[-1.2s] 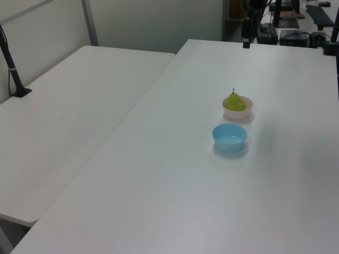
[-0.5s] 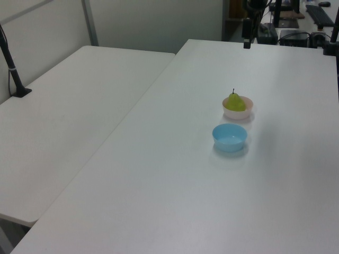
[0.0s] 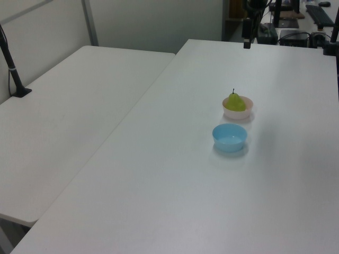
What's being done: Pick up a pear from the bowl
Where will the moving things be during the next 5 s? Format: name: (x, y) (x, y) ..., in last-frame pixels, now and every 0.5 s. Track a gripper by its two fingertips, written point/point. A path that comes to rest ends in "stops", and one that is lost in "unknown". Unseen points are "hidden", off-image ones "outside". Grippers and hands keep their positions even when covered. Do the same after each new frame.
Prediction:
green pear: (236, 104) (236, 104) (236, 104) (236, 104) (236, 104) (236, 104) (236, 104) (236, 104) (235, 103) (238, 87) (243, 64)
gripper: (254, 38)/(247, 48) (254, 38)/(247, 48) (253, 39)/(247, 50) (246, 52)/(244, 63) (240, 70)/(239, 82) (237, 87)/(236, 98) (237, 98)/(236, 109) (238, 100)/(238, 111) (238, 102)/(238, 112) (241, 87)/(241, 96) (245, 57)/(244, 65)

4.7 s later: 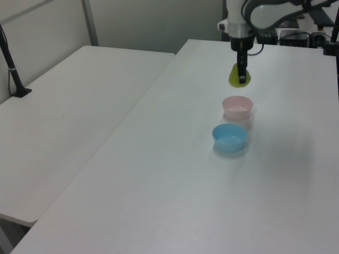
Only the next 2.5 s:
green pear: (239, 76) (247, 53) (240, 66) (236, 76) stops
gripper: (243, 73)/(243, 82) (250, 51)/(249, 59) (244, 64)/(242, 72) (240, 75)/(237, 83) (239, 69)/(235, 80) (233, 58)/(227, 69)

